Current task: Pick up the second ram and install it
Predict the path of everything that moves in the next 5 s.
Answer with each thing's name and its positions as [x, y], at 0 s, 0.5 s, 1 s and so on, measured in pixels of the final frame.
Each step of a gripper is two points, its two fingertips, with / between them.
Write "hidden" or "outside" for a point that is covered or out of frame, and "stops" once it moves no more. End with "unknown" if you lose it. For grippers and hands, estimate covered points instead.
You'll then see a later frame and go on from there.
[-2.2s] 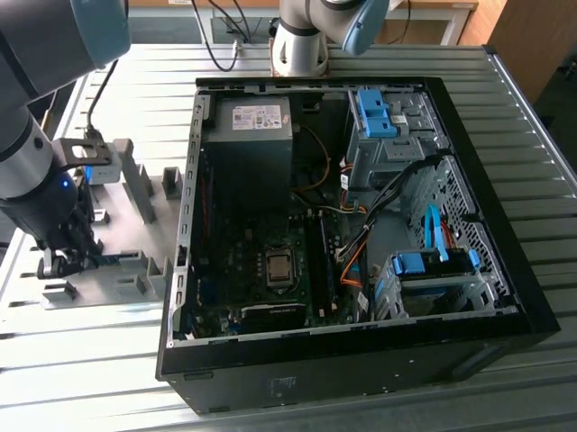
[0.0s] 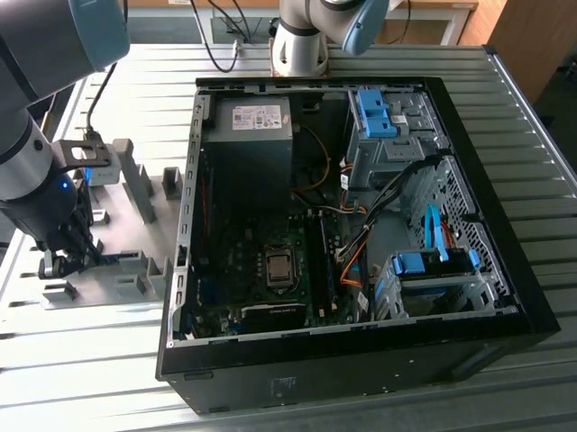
blue-green RAM stick: [97, 262] [95, 258] [93, 255] [90, 252] [88, 248] [84, 243] [80, 238] [78, 234] [75, 232] [73, 229] [68, 224]
robot gripper: [94, 263]/[95, 258] [91, 259]/[92, 255] [89, 256]/[90, 251] [87, 253]/[88, 248] [84, 249]/[85, 245] [80, 244]/[81, 239] [75, 239]/[77, 235] [72, 236]/[74, 231] [70, 234]/[72, 230] [68, 231]/[69, 226] [63, 225]/[65, 221]

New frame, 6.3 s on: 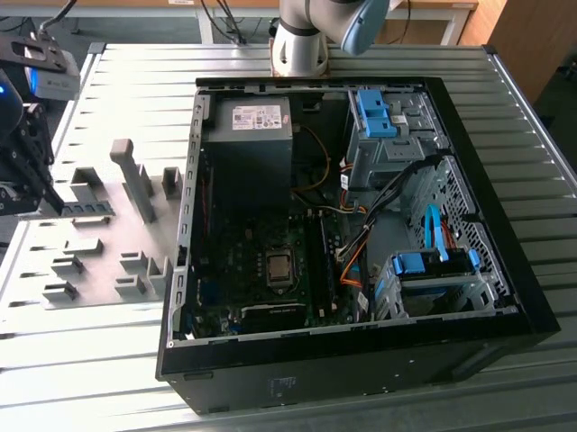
blue-green RAM stick: [58, 211] [50, 200] [40, 188] [29, 175] [19, 162] [11, 151] [6, 142] [10, 142] [13, 141] [25, 141] [43, 140]
robot gripper: [52, 212]/[54, 208] [45, 202]/[47, 197] [35, 189]/[37, 185] [25, 177]/[27, 173] [14, 165]/[16, 160] [6, 153]/[8, 149] [1, 145]/[2, 140] [4, 144]/[6, 140] [8, 144]/[9, 140] [19, 143]/[21, 139] [36, 143]/[38, 138]

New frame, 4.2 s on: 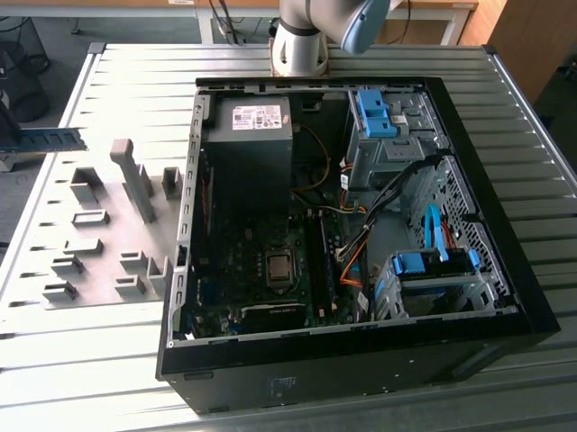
blue-green RAM stick: [14, 141] [32, 140] [50, 139] [69, 139] [89, 138] [110, 138] [131, 138] [151, 138] [171, 138] [191, 138] [211, 139]
robot gripper: [9, 144]/[11, 139] [26, 143]/[28, 139] [43, 142]/[45, 138] [63, 142]/[64, 137] [83, 141]/[84, 136] [103, 140]/[105, 136] [124, 140]/[125, 136] [144, 140]/[146, 136] [165, 139]/[166, 135] [184, 140]/[185, 136] [204, 140]/[205, 136]

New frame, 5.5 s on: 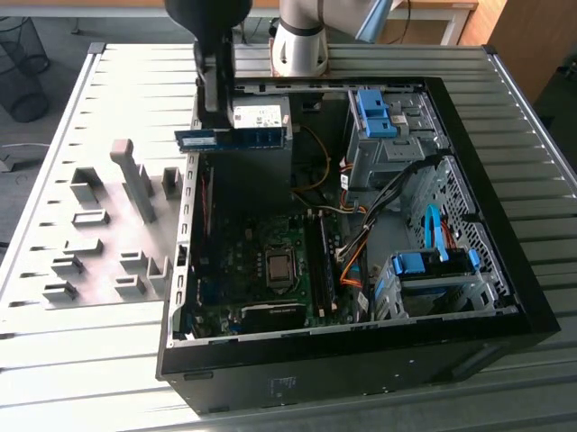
blue-green RAM stick: [230, 139] [248, 139] [271, 140] [286, 140] [300, 140] [310, 140] [311, 140] [312, 140] stops
robot gripper: [224, 140]/[225, 136] [243, 141]/[243, 136] [266, 141]/[266, 136] [283, 142]/[283, 137] [297, 142]/[297, 137] [307, 142]/[307, 137] stops

